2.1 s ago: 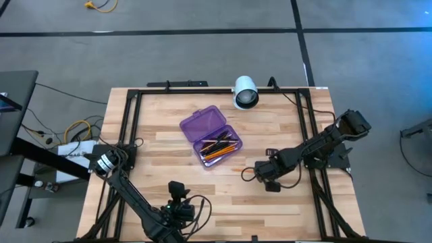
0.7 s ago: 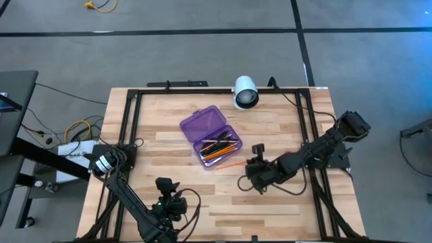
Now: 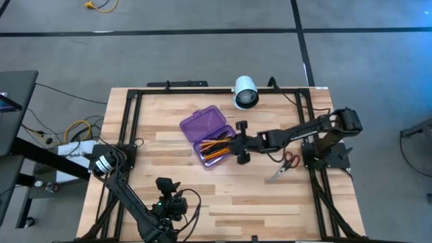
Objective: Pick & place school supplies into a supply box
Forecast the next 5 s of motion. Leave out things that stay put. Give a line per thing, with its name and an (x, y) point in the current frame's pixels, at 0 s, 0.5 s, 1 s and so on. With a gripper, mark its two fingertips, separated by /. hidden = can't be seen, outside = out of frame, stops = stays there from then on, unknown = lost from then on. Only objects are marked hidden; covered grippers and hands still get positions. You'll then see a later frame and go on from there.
orange pencil: (217, 142) (217, 143) (219, 148) (220, 151) stops
red-handled scissors: (285, 167) (285, 167) (285, 167) (285, 167) (285, 167) (285, 167) (278, 172) (267, 180) (260, 185) stops
robot's right gripper: (231, 139)/(231, 139) (232, 140)/(232, 140) (233, 142)/(232, 139) (235, 146)/(234, 143) (265, 169)/(265, 165) (291, 167)/(292, 163) (291, 165)/(292, 162) (271, 180)/(272, 177) (263, 179)/(262, 177) (269, 178)/(268, 176) (270, 179)/(269, 175)

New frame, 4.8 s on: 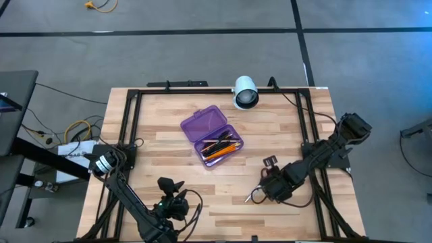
red-handled scissors: (260, 185) (260, 185) (261, 186) (262, 185) (264, 184) (264, 185) (265, 185) (265, 183) (262, 181) (254, 179) (246, 177)
robot's right gripper: (270, 179)/(269, 176) (270, 178)/(267, 173) (268, 179)/(264, 173) (271, 179)/(267, 173) (272, 181)/(268, 175) (276, 181)/(272, 175) (274, 181)/(271, 175) (276, 180)/(274, 175) (274, 179)/(273, 177) (270, 179)/(269, 176) (253, 177)/(253, 174)

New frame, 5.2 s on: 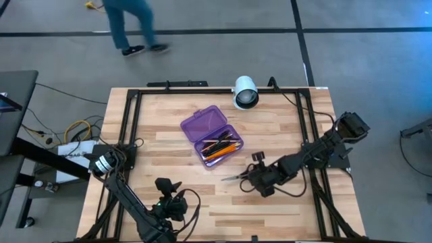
red-handled scissors: (242, 175) (242, 175) (234, 167) (226, 158) (223, 151) (220, 145) stops
robot's left gripper: (181, 182)/(183, 189) (182, 181)/(185, 189) (183, 181)/(186, 188) (183, 181)/(186, 188) (184, 181)/(186, 188) (184, 181)/(186, 188) (184, 181)/(186, 188) (185, 181)/(187, 188) (187, 180)/(189, 186) (189, 177)/(192, 184) (189, 176)/(192, 183)
robot's right gripper: (252, 175)/(251, 172) (251, 175)/(251, 172) (245, 173)/(244, 170) (237, 157)/(236, 155) (231, 140)/(231, 137) (231, 139)/(230, 137) (232, 141)/(230, 136) (227, 141)/(226, 132) (210, 140)/(211, 139) (214, 140)/(215, 140) (213, 147)/(213, 147)

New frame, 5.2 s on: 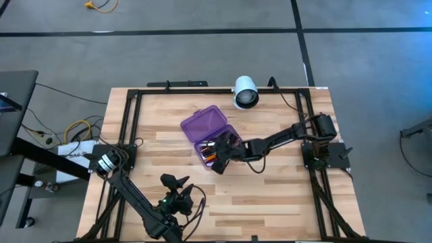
orange pencil: (221, 151) (221, 151) (223, 154) (224, 157) (224, 157) (224, 157) (224, 157) (226, 158) (236, 163) stops
red-handled scissors: (219, 144) (219, 144) (223, 149) (217, 150) (217, 150) (217, 150) (217, 150) (220, 153) (228, 159) stops
purple supply box: (212, 137) (212, 137) (211, 140) (206, 145) (206, 145) (206, 145) (206, 145) (208, 149) (213, 159) stops
robot's left gripper: (189, 176)/(192, 183) (189, 176)/(192, 183) (189, 175)/(192, 182) (191, 171)/(194, 178) (190, 172)/(193, 178) (190, 171)/(193, 178) (191, 171)/(194, 178) (190, 171)/(193, 178) (190, 171)/(193, 178) (190, 171)/(193, 178) (179, 162)/(183, 167)
robot's right gripper: (212, 150)/(212, 150) (212, 161)/(212, 161) (220, 169)/(220, 169) (220, 152)/(220, 152) (216, 149)/(216, 149) (214, 150)/(215, 149) (213, 151)/(215, 146) (216, 156)/(217, 152) (222, 169)/(222, 164) (225, 166)/(225, 160) (249, 167)/(249, 161)

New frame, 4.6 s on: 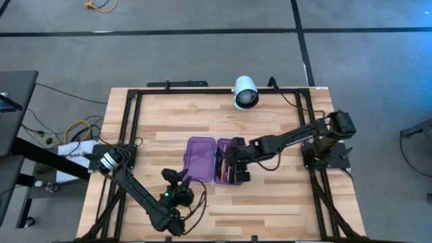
robot's left gripper: (188, 170)/(191, 176) (180, 162)/(184, 168) (184, 162)/(186, 167) (173, 151)/(175, 158) (171, 148)/(172, 155) (173, 151)/(174, 158) (178, 151)/(179, 158) (182, 151)/(183, 159) (184, 152)/(184, 159) (186, 153)/(186, 160) (188, 153)/(188, 161)
robot's right gripper: (230, 166)/(229, 160) (250, 166)/(250, 161) (255, 162)/(254, 157) (254, 163)/(254, 158) (250, 162)/(249, 157) stops

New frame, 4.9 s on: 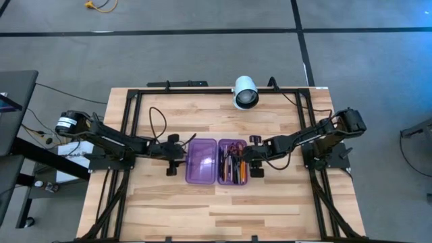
purple supply box: (217, 161) (217, 161) (218, 161) (220, 160) (220, 160) (218, 159) (221, 159) (226, 160) stops
robot's left gripper: (187, 153)/(187, 161) (189, 153)/(188, 160) (188, 150)/(188, 158) (192, 149)/(192, 157) (197, 147)/(197, 155) (198, 147)/(197, 155) (200, 147)/(199, 156) (221, 157)/(219, 166) (219, 158)/(217, 166) (210, 160)/(208, 167) (210, 159)/(208, 167)
robot's right gripper: (247, 161)/(246, 156) (248, 161)/(248, 156) (248, 161)/(248, 156) (248, 161)/(248, 156) (247, 160)/(246, 155) (242, 160)/(242, 155) (242, 159)/(242, 154) (244, 160)/(244, 155) (250, 160)/(250, 155) (249, 155)/(249, 150) (237, 159)/(237, 154)

